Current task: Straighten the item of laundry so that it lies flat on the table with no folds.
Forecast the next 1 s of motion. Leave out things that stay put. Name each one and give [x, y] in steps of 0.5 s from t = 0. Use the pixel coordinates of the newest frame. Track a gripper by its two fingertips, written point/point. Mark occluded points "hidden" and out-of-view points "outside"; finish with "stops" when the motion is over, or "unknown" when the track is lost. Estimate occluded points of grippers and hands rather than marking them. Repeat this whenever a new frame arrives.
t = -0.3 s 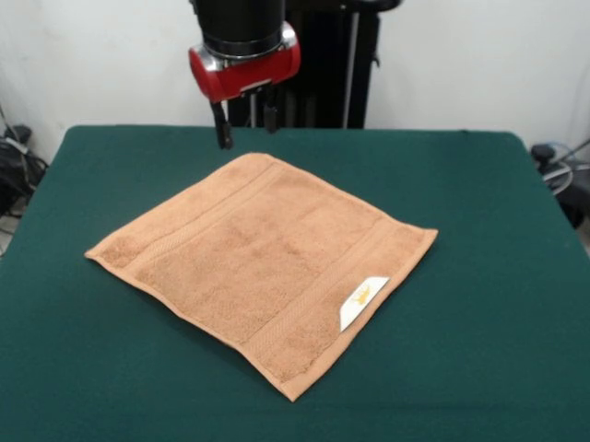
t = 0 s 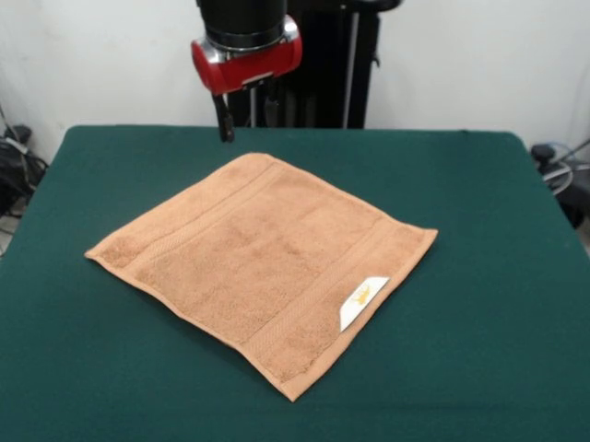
gripper: [272, 130]/[241, 143] [274, 120]/[243, 133] [260, 100]/[228, 109]

